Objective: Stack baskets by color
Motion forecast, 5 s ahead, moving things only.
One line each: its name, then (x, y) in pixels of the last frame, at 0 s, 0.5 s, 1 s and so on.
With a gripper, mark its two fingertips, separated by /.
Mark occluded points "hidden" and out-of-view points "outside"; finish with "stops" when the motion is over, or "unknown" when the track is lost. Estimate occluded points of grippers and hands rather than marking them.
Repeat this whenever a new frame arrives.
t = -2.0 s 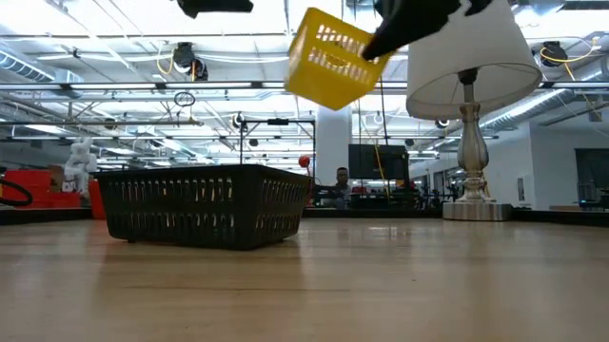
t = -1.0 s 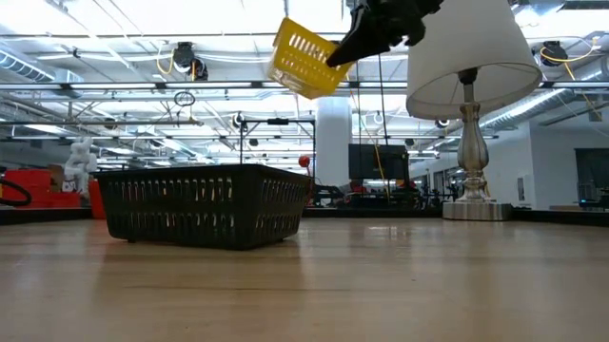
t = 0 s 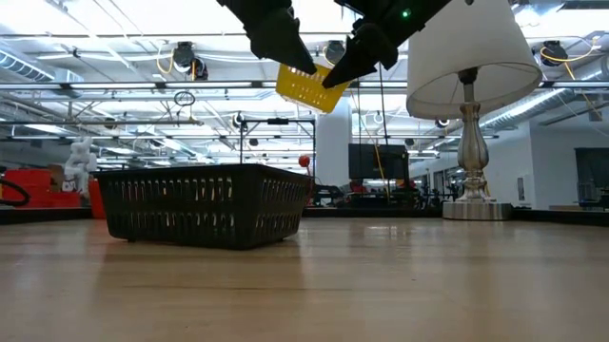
yellow plastic basket: (312, 85) (313, 87) (314, 89) (314, 95) (300, 102) (268, 100) (238, 95) (212, 97) (209, 125) (206, 155) (202, 162)
robot's left gripper: (311, 63)/(314, 72) (307, 74)/(308, 78) (308, 76)/(308, 82) (308, 81)/(308, 81) (304, 90)/(304, 91) (250, 87)/(250, 88) (199, 67)/(199, 67) (201, 89)/(200, 90) (198, 123)/(197, 123) (199, 153)/(198, 155) (192, 160)/(191, 161)
robot's right gripper: (326, 84)/(326, 83) (326, 85)/(327, 85) (326, 84)/(326, 84) (325, 83)/(325, 83) (326, 61)/(328, 56) (366, 35)/(365, 32) (376, 46)/(374, 41) (376, 50)/(374, 45) stops

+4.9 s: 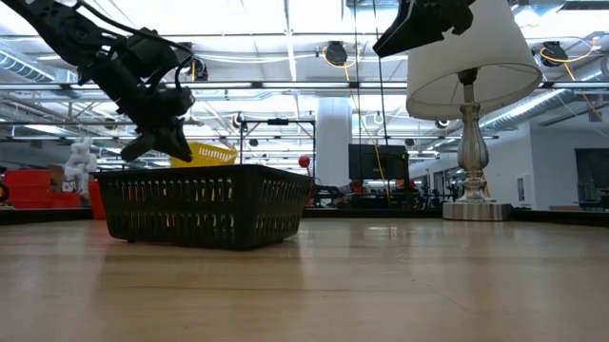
robot's left gripper: (194, 159)/(193, 160) (189, 163)/(188, 165) (191, 166)/(189, 168) (197, 172)/(195, 175) (197, 168)/(193, 176) (191, 161)/(190, 168) (193, 150)/(194, 156) (190, 152)/(190, 153) (223, 156)/(223, 156) (242, 161)/(243, 162) (250, 169)/(250, 170)
robot's right gripper: (379, 53)/(376, 49) (378, 52)/(375, 48) (378, 52)/(375, 48) (378, 52)/(375, 48) (378, 52)/(375, 48) (378, 53)/(375, 48) (378, 53)/(375, 48) (378, 53)/(375, 48) (377, 51)/(375, 47) (375, 48)/(372, 43) (366, 33)/(363, 30)

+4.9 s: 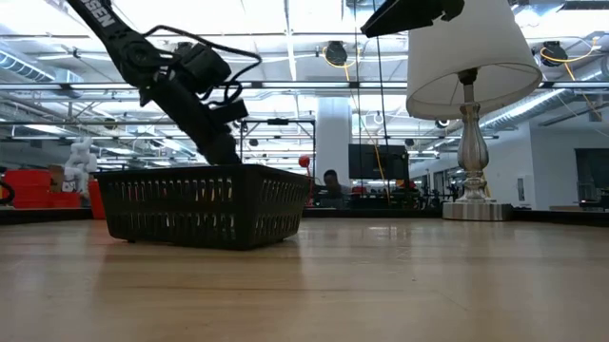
robot's left gripper: (248, 172)/(248, 173) (249, 153)/(250, 153) (257, 170)/(257, 170) (246, 185)/(246, 186) (236, 189)/(237, 190) (226, 165)/(227, 166) (181, 168)/(182, 168) (161, 178)/(162, 179) (152, 181)/(153, 182) stops

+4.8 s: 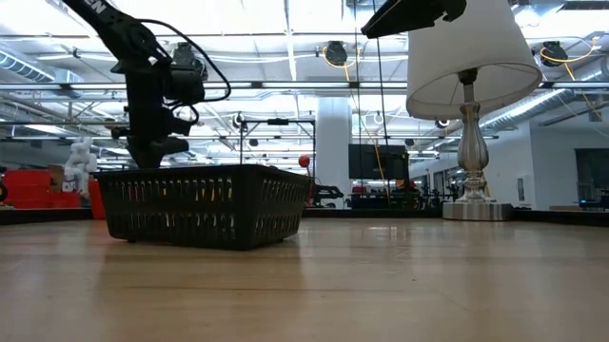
black plastic basket: (204, 205) (204, 205) (204, 205) (204, 205) (204, 205) (215, 205) (233, 205) (244, 205) (248, 166) (270, 113) (280, 123)
robot's left gripper: (152, 182)/(153, 183) (159, 171)/(160, 171) (178, 123)/(179, 123) (183, 111)/(183, 111) (185, 110)/(185, 110) (185, 110)/(185, 110) (185, 110)/(185, 110) (189, 107)/(189, 107) (190, 107)/(190, 106) (192, 105)/(192, 105) (207, 89)/(208, 89)
robot's right gripper: (367, 34)/(364, 31) (359, 22)/(357, 22) (331, 80)/(325, 89) (331, 96)/(304, 107) (296, 140)/(269, 140) (300, 154)/(273, 151) (296, 190)/(281, 186) (289, 190)/(287, 190) (278, 148)/(277, 148) (276, 100)/(276, 100) (283, 111)/(283, 111)

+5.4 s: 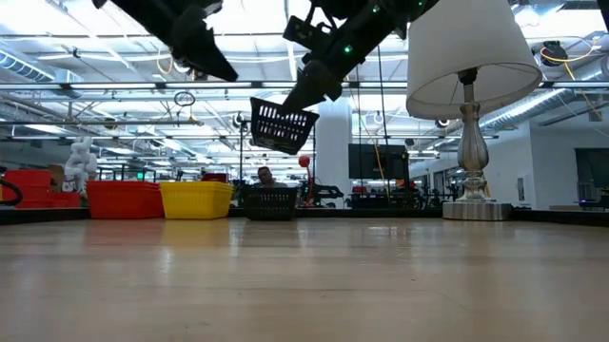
black plastic basket: (283, 125) (285, 127) (285, 131) (285, 133) (288, 127) (284, 125) (271, 122) (272, 126) (275, 141) (277, 158) (275, 174)
robot's left gripper: (235, 81)/(236, 79) (268, 91)/(267, 94) (275, 105)/(273, 110) (278, 116)/(277, 121) (279, 116)/(279, 117) (276, 120)/(276, 121) (265, 110)/(265, 111) (262, 117)/(262, 117) (270, 141)/(270, 141) (270, 150)/(269, 151) (267, 157)/(266, 158)
robot's right gripper: (283, 114)/(283, 114) (284, 115)/(284, 115) (284, 116)/(285, 116) (284, 116)/(284, 116) (284, 114)/(286, 109) (322, 60)/(323, 56) (381, 33)/(378, 34) (393, 21)/(391, 26) (391, 17)/(389, 21) stops

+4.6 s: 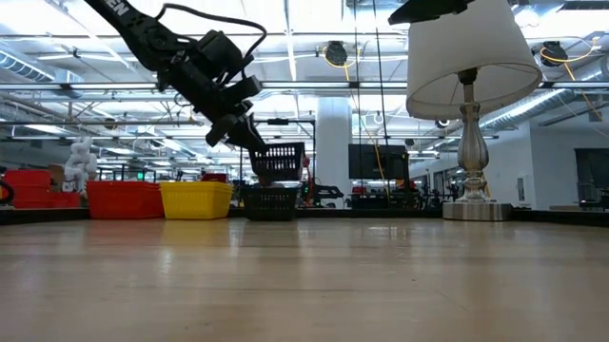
black plastic basket: (277, 161) (275, 177) (274, 187) (273, 190) (272, 191) stops
robot's left gripper: (268, 150)/(268, 151) (268, 163)/(267, 164) (266, 170)/(266, 171) (264, 172)/(263, 174) (261, 172)/(260, 177) (260, 173)/(259, 178) (264, 156)/(264, 160) (257, 165)/(257, 165) (256, 167)/(255, 167) (251, 170)/(251, 170) (249, 172)/(249, 173)

